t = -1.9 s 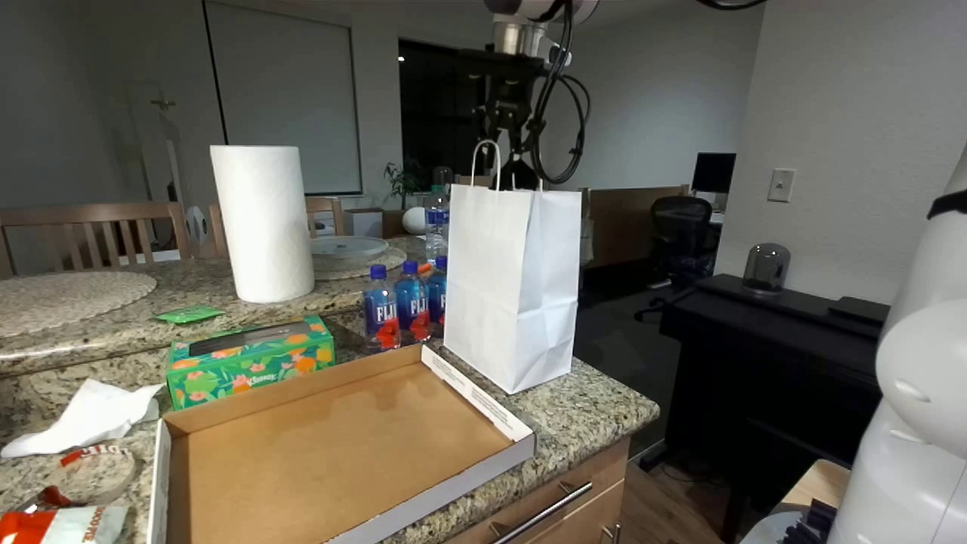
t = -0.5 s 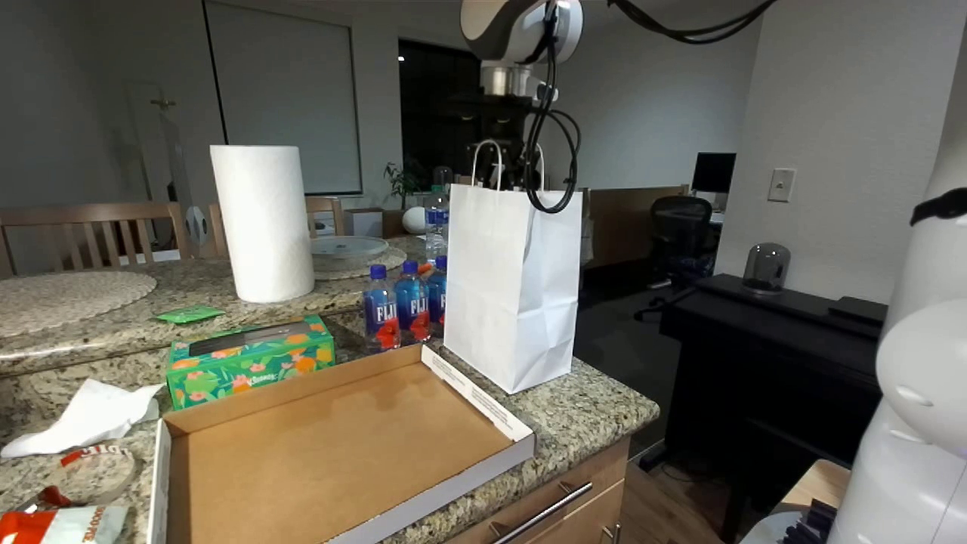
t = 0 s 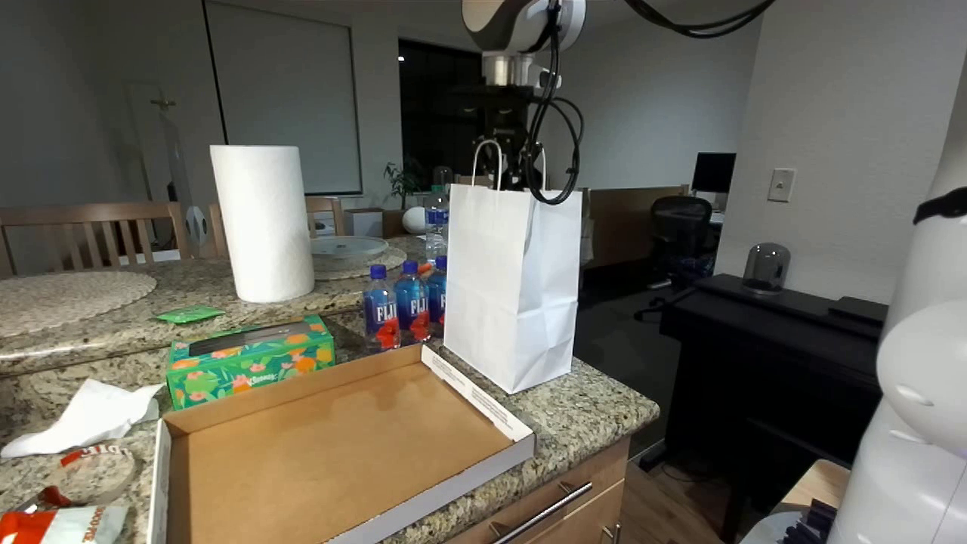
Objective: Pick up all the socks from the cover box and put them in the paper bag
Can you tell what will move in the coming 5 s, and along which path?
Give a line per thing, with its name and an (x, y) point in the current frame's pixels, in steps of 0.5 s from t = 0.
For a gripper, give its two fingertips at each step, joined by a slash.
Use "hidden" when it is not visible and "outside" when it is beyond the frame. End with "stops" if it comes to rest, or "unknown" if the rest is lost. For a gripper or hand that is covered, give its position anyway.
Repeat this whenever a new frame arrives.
black sock: (515, 216) (517, 195) stops
gripper: (511, 196)/(498, 194) (526, 175)/(494, 173) (532, 178)/(501, 179) (522, 185)/(512, 185) (519, 185)/(516, 185) (505, 187)/(502, 187) (500, 179)/(497, 178) (504, 180)/(497, 179) (506, 153)/(480, 145) (510, 106)/(476, 84) (532, 115)/(497, 95)

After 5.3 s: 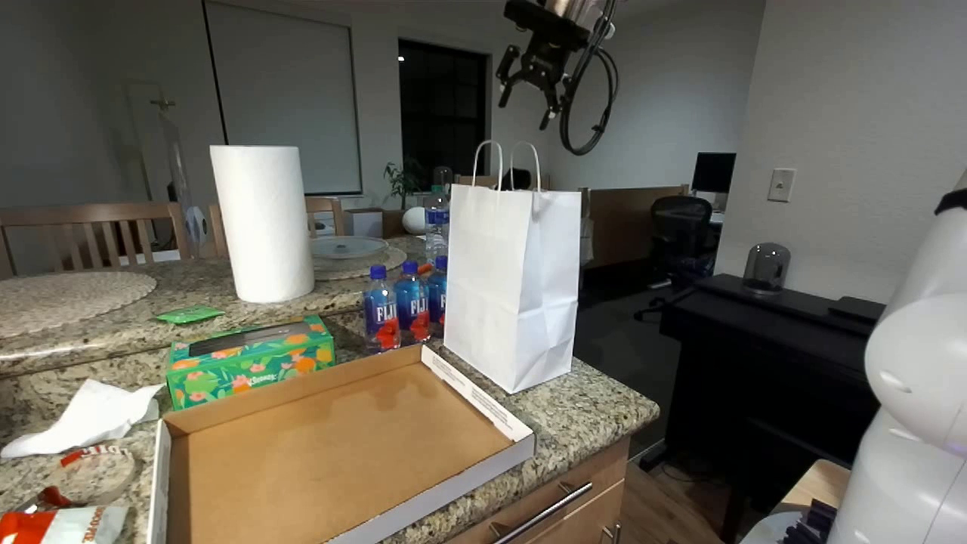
gripper: (540, 130)/(503, 110) (535, 170)/(499, 149) (545, 193)/(511, 173) (573, 212)/(533, 199) (572, 214)/(531, 203) (555, 195)/(517, 178) (536, 193)/(499, 174) (535, 176)/(498, 155) (540, 103)/(497, 76) (499, 46)/(444, 6) (391, 80)/(315, 48)

